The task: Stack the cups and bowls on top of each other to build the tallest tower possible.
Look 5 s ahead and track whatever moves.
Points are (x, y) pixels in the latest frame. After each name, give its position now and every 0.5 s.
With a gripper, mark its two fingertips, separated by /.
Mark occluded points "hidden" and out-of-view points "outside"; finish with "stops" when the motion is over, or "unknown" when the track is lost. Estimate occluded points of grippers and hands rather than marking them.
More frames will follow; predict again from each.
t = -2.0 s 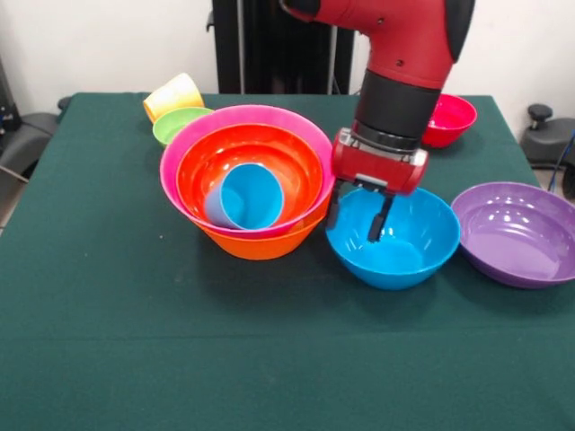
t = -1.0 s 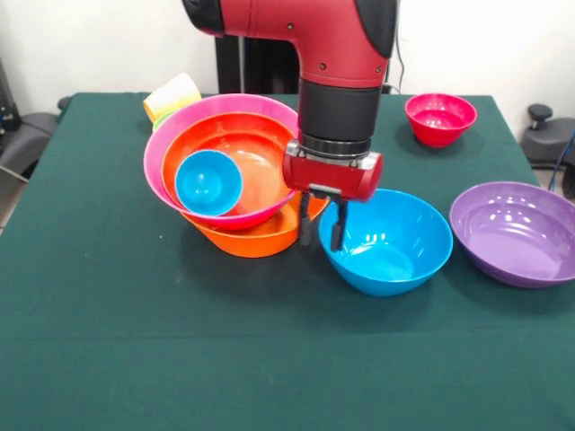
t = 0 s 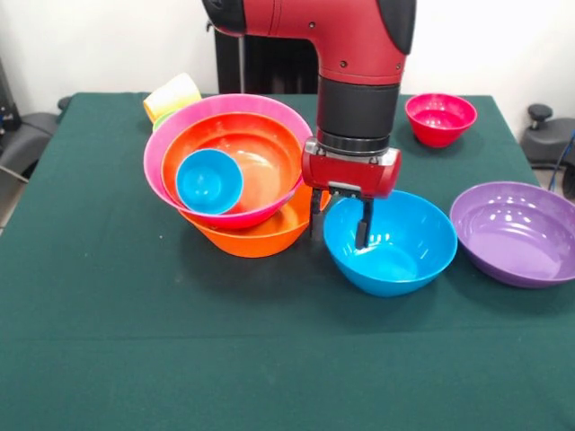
blue bowl: (390, 242) (390, 242) (390, 242) (390, 256) (392, 244) (384, 189) (369, 125) (364, 100) (337, 88) (301, 81) (296, 79)
gripper: (351, 246)/(330, 242) (355, 242)/(321, 236) (351, 265)/(318, 259) (340, 270)/(331, 268) (342, 263)/(333, 261) (332, 195)/(332, 195) (313, 125)/(313, 125) (309, 97)/(309, 97) (283, 89)/(283, 89) (241, 82)/(241, 82) (239, 81)/(239, 81)

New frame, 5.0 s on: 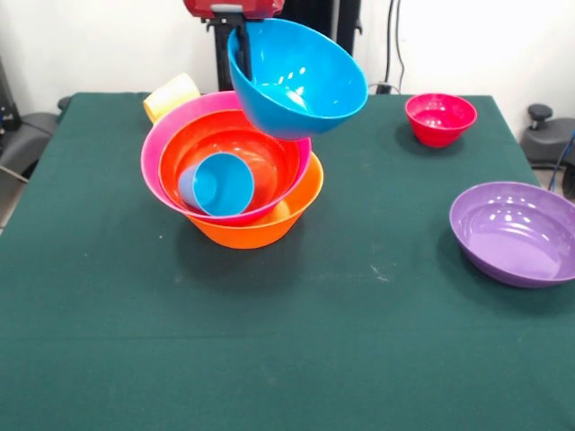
blue bowl: (296, 79) (290, 78) (238, 79) (221, 120) (239, 126) (240, 125) (247, 124) (259, 125) (258, 125) (255, 126) (229, 125)
large pink bowl: (226, 158) (226, 158) (226, 158) (226, 159) (236, 163) (237, 164) (239, 164) (241, 164) (240, 164) (240, 164) (234, 163)
red-orange bowl: (229, 164) (229, 164) (229, 164) (230, 165) (238, 170) (239, 170) (241, 170) (243, 170) (241, 170) (242, 170) (236, 169)
blue cup: (217, 184) (217, 184) (217, 184) (226, 184) (230, 190) stops
gripper: (241, 81)/(241, 81) (234, 81)/(234, 81) (184, 74)/(179, 73) (201, 75)/(167, 73) (227, 79)/(192, 77) (266, 83)/(229, 83) (313, 97)/(276, 98) (343, 103)/(305, 105) (345, 104)/(308, 104) (327, 79)/(288, 78) (285, 17)/(245, 12)

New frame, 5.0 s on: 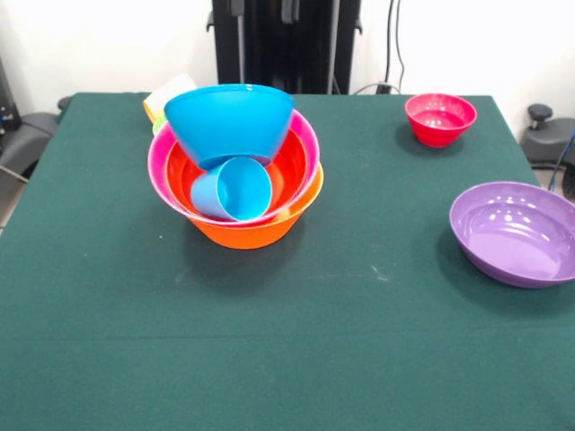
gripper: (285, 18)/(246, 14) (294, 20)/(254, 15) (326, 32)/(285, 29) (377, 42)/(336, 39) (446, 59)/(405, 57) (446, 96)/(408, 93) (407, 147)/(369, 142) (392, 162)/(354, 156) (397, 143)/(359, 138) (385, 139)/(350, 134) (378, 135)/(345, 129)

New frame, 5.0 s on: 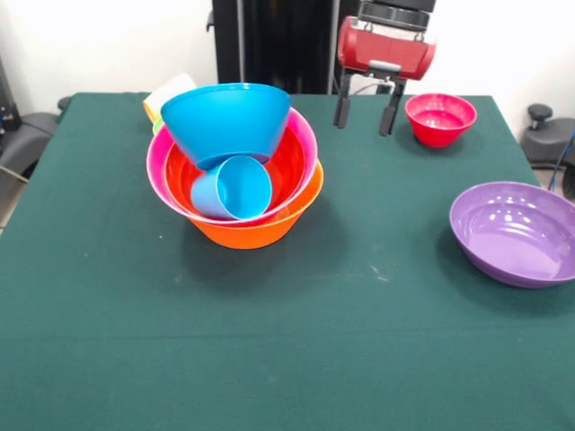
gripper: (384, 133)/(350, 127) (408, 122)/(375, 116) (411, 119)/(379, 112) (401, 119)/(370, 112) (396, 107)/(366, 100) (397, 88)/(367, 82) (417, 84)/(388, 78) (447, 78)/(417, 73) (444, 92)/(414, 86) (424, 131)/(394, 124) (397, 166)/(369, 158)

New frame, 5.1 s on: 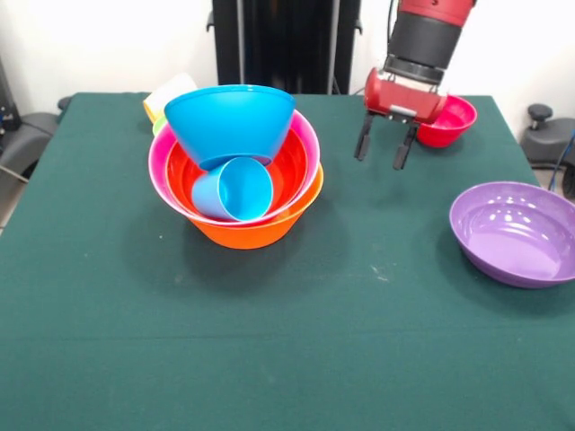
gripper: (397, 166)/(369, 158) (400, 159)/(372, 152) (421, 91)/(391, 83) (462, 53)/(430, 47) (461, 48)/(429, 41) (390, 82)/(359, 74) (327, 78)/(302, 67) (360, 62)/(333, 53) (383, 68)/(355, 61) (407, 76)/(380, 70) (424, 99)/(398, 94)

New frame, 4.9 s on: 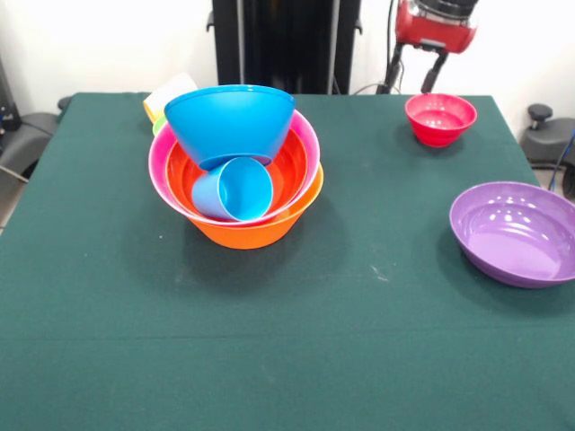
small crimson bowl: (440, 119) (440, 119) (440, 119) (440, 119) (440, 119) (440, 119) (440, 119) (440, 119) (436, 119) (419, 118) (420, 121)
gripper: (423, 92)/(397, 87) (415, 132)/(389, 127) (396, 152)/(371, 147) (402, 139)/(377, 134) (410, 107)/(384, 101) (402, 95)/(377, 90) (407, 97)/(383, 93) (425, 99)/(401, 94) (421, 113)/(398, 107) (400, 134)/(384, 128) (398, 135)/(385, 131)

